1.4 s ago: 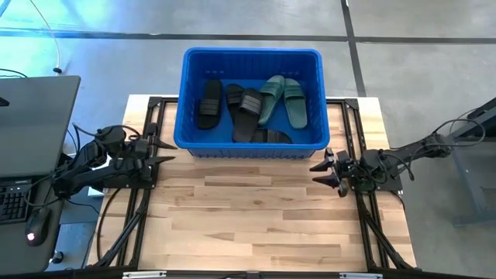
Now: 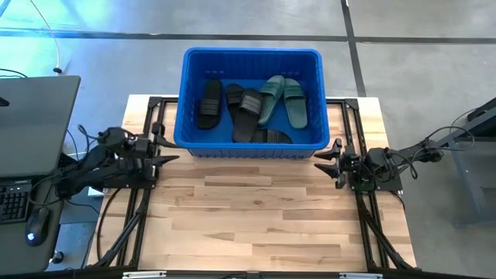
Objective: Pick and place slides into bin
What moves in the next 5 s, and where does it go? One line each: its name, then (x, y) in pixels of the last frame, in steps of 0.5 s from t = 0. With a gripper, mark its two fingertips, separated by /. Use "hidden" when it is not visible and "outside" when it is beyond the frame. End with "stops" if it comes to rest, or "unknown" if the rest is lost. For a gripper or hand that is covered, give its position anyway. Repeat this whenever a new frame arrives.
robot's left gripper: (181, 148)/(180, 156) (191, 152)/(190, 159) (191, 158)/(189, 165) (187, 169)/(185, 177) (191, 168)/(189, 175) (183, 189)/(178, 195) (192, 180)/(189, 187) stops

